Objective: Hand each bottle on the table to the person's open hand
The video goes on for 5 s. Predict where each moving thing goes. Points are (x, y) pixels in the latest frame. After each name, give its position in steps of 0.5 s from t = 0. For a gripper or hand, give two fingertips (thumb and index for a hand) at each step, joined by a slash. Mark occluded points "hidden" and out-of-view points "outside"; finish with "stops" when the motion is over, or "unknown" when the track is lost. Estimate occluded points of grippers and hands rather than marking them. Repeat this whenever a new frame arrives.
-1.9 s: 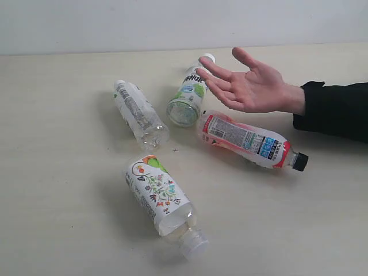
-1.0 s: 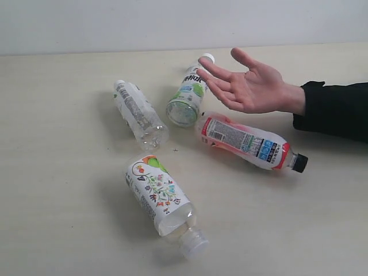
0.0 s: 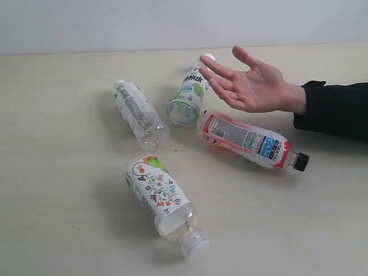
pink-label bottle with black cap: (250, 141) (250, 141) (250, 141) (250, 141) (250, 141) (248, 141) (247, 142) (270, 154) (276, 153) (278, 140) (275, 122)
robot's right gripper: outside (299, 73)/(299, 72) (259, 145)/(259, 145) (250, 164)/(270, 135) (257, 164)/(275, 130) (255, 170)/(273, 133) (253, 173)/(271, 139) (278, 185)/(297, 154) (284, 191)/(309, 159) (290, 185)/(316, 152) (286, 156)/(316, 123)

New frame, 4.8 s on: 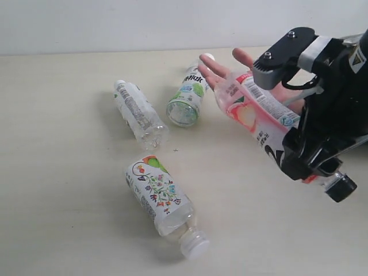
pink-label bottle with black cap: (278, 131) (271, 109) (264, 90) (255, 87) (251, 86) (249, 87) (248, 87) (249, 85) (289, 70) (347, 52) hidden
person's hand: (235, 51)/(201, 56) (247, 45)/(206, 55) (258, 41)/(210, 54) (258, 46)/(213, 56) (258, 48)/(215, 57) (254, 48)/(212, 61) (253, 47)/(211, 62) (254, 46)/(212, 62) (300, 41)/(253, 63) (354, 23)/(306, 55) (326, 5)/(294, 34)
robot's right gripper: (290, 173)/(317, 139) (287, 106)/(322, 82) (261, 123)/(292, 106) (248, 113)/(279, 98) (245, 111)/(276, 97) (242, 112)/(279, 96) (243, 96)/(290, 76) (344, 57)/(347, 56) outside outside outside

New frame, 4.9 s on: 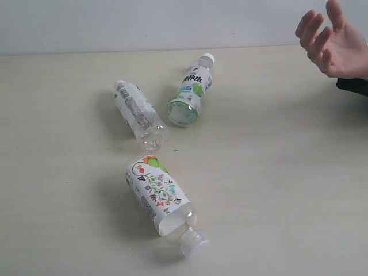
person's hand: (331, 2)/(298, 33) (309, 16)/(280, 39) (287, 30)/(262, 44) (266, 44)/(243, 52) (248, 57)/(220, 67) (245, 58)/(217, 72) (243, 60)/(213, 77) (241, 58)/(213, 78) (239, 57)/(212, 80) (238, 56)/(212, 81) outside
robot's right gripper: outside outside outside outside outside outside (309, 125)/(309, 125) (190, 202)/(209, 185) (142, 226)/(188, 184) (144, 231)/(186, 189) (158, 228)/(183, 202)

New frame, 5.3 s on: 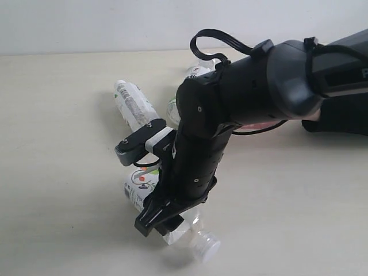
floral-label bottle: (169, 210) (195, 119) (239, 108) (265, 106) (261, 114) (255, 113) (249, 99) hidden hidden hidden hidden
person's hand: outside outside outside (253, 71)/(209, 95) (252, 77)/(208, 102) (252, 79)/(207, 106) (249, 72)/(213, 103) outside outside outside outside
robot's right gripper: (160, 231)/(186, 204) (188, 146)/(217, 120) (263, 104)/(294, 91) (253, 121)/(282, 109) (248, 124)/(282, 110) (244, 100)/(290, 83) (304, 99)/(327, 87) outside outside outside outside

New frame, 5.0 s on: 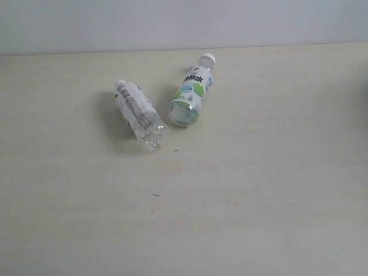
clear bottle with white and grey label: (140, 115) (140, 115) (140, 115) (140, 115) (140, 115) (140, 115) (140, 115) (140, 115) (140, 115) (140, 115) (136, 105)
person's hand: outside outside outside (244, 56)/(210, 76) (239, 76)/(200, 103) (237, 81)/(199, 109) (236, 84)/(199, 114) stops
robot's right gripper: outside outside outside outside outside (344, 73)/(345, 73) (225, 65)/(236, 61) (131, 99)/(161, 79) (124, 112)/(154, 91) (122, 119)/(152, 99) (128, 127)/(151, 112)

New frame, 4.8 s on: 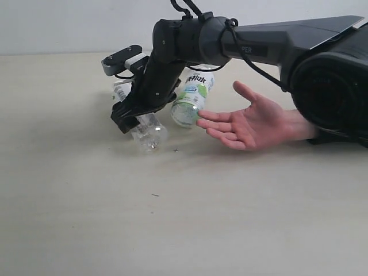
clear bottle with white and grey label: (139, 115) (132, 89) (143, 59) (217, 56) (259, 98) (260, 105) (255, 101) (252, 98) hidden hidden hidden
person's hand: (236, 84)/(199, 113) (235, 84)/(198, 112) (235, 83)/(198, 110) (243, 75)/(201, 101) (258, 64)/(210, 91) (266, 62)/(217, 89) (267, 66)/(219, 83) (267, 70)/(221, 78) outside outside outside
robot's right gripper: (125, 128)/(153, 110) (124, 118)/(147, 103) (120, 70)/(148, 56) (216, 44)/(248, 38) (237, 113)/(269, 106) (238, 116)/(270, 107) (231, 122)/(275, 111) (250, 72)/(291, 62) outside outside outside

